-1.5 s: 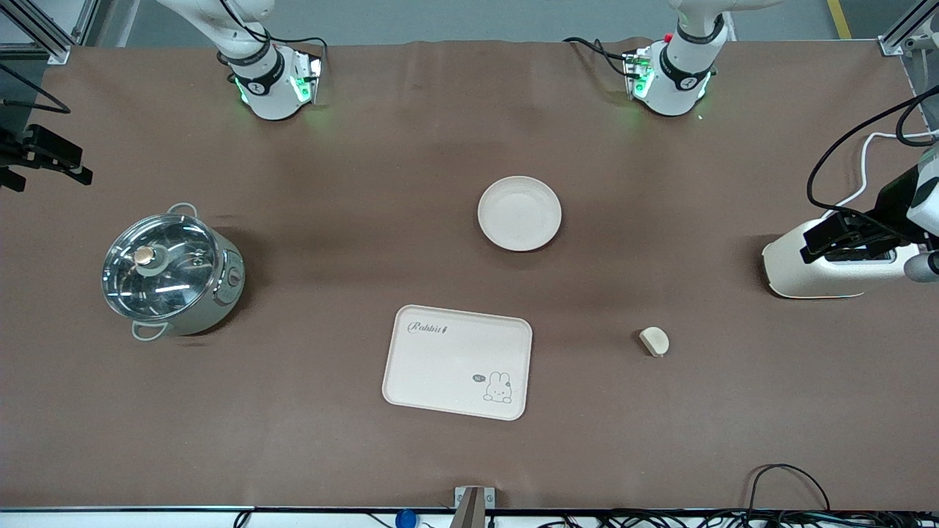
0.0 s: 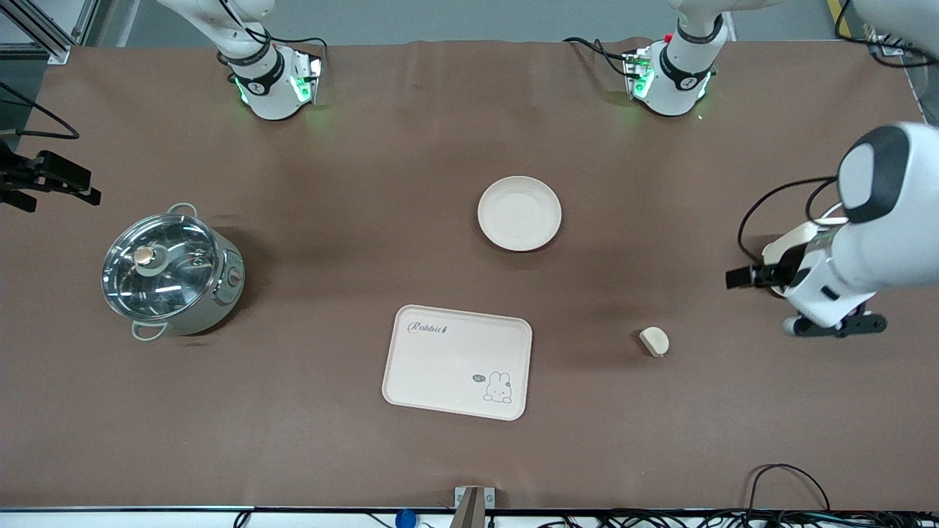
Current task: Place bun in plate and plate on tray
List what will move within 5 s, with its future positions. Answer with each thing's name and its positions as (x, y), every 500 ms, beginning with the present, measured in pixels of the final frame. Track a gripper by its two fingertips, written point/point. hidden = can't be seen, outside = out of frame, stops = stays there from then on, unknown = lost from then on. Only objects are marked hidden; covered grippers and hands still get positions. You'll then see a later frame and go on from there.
robot's left gripper: (729, 284)/(778, 282) (676, 338)/(716, 332) (653, 354)/(692, 347) (643, 352)/(680, 343) (630, 344)/(664, 337) (643, 343)/(654, 341) (601, 296)/(605, 295) (527, 236)/(530, 234) (510, 218)/(513, 217) (502, 223)/(518, 213) (513, 231)/(544, 211)
robot's right gripper: (36, 206)/(96, 199) (39, 206)/(99, 200) (40, 206)/(100, 200) (43, 207)/(103, 200) (45, 207)/(105, 199) (45, 207)/(105, 199) (44, 206)/(103, 199) (71, 197)/(124, 189) (188, 205)/(232, 203) (351, 217)/(389, 220) (422, 213)/(455, 215)

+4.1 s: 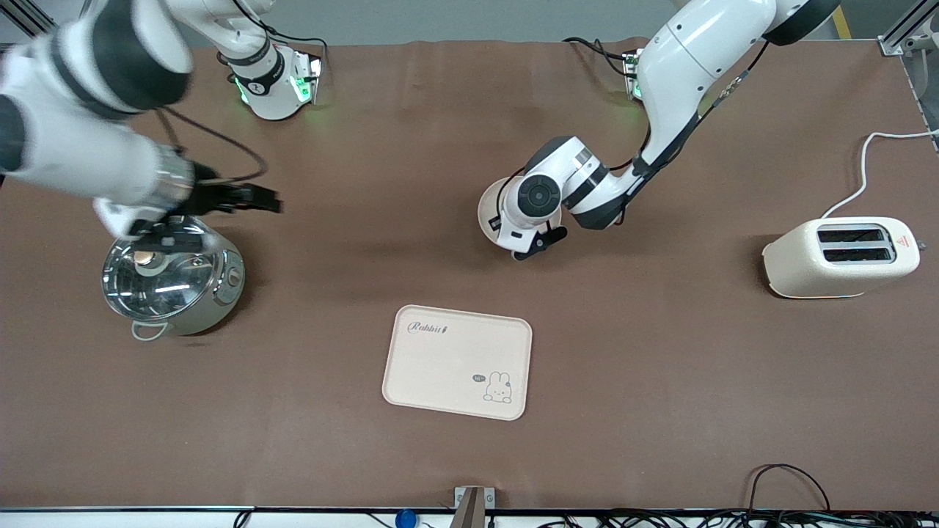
small cream bun: hidden hidden hidden (503, 226) (503, 226) (502, 227) (497, 245) (469, 299) (435, 361) (437, 373) (437, 373)
round cream plate: (519, 213) (519, 213) (519, 213) (519, 213) (519, 213) (520, 214) (517, 233) (491, 287) (457, 346) (462, 358) (462, 358)
robot's left gripper: (508, 216)/(511, 214) (503, 226)/(525, 212) (514, 230)/(545, 210) (531, 230)/(564, 209) (591, 276)/(631, 252) (683, 310)/(732, 296) (719, 287)/(778, 285) (800, 277)/(861, 269) (803, 261)/(867, 257) (783, 237)/(842, 230) (775, 226)/(833, 218)
robot's right gripper: (236, 208)/(280, 207) (373, 215)/(410, 217) (430, 213)/(463, 215) (445, 213)/(476, 215) (466, 213)/(490, 214) (479, 211)/(488, 212) (482, 219)/(483, 219) (445, 285)/(447, 285) (414, 342)/(416, 343) (404, 357)/(417, 359) (264, 372)/(305, 371)

